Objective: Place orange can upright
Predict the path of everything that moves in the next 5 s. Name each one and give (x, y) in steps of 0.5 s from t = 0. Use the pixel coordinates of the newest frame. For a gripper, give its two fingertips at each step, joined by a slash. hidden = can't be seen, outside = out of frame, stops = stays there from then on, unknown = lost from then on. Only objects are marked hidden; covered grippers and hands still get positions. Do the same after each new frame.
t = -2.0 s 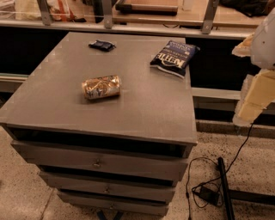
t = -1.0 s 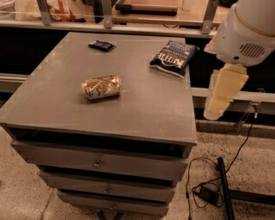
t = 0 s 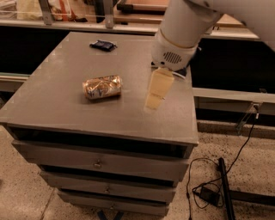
orange can: (101, 87) (101, 87) (101, 87) (101, 87) (101, 87) (101, 87) (101, 87) (103, 85) (98, 81) (91, 75) (82, 72)
robot gripper: (149, 110)/(155, 53) (120, 108)/(127, 53) (114, 104)/(121, 51) (105, 100)/(112, 49) (95, 101)/(102, 52) (91, 102)/(99, 56) (88, 101)/(95, 63) (88, 96)/(92, 73) (83, 90)/(86, 72) (74, 84)/(78, 65) (64, 76)/(69, 55)

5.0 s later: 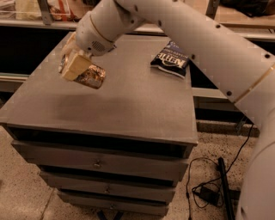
orange can: (82, 72) (84, 62) (104, 49) (117, 56) (122, 64) (121, 69) (120, 74) (120, 74) (119, 72) (120, 74) (119, 75)
robot gripper: (64, 76)/(69, 55) (65, 64)/(68, 42) (86, 50)/(92, 27) (101, 54)/(109, 33) (107, 61)/(115, 43) (106, 65)/(115, 48) (106, 70)/(116, 53) (105, 69)/(115, 52) (106, 67)/(116, 50) (104, 83)/(130, 42) (104, 80)/(130, 37)

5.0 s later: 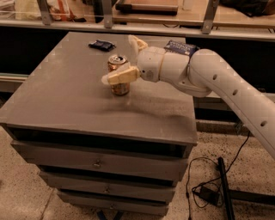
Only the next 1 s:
robot gripper: (104, 80)/(130, 37) (104, 66)/(132, 18) (107, 49)/(140, 0)

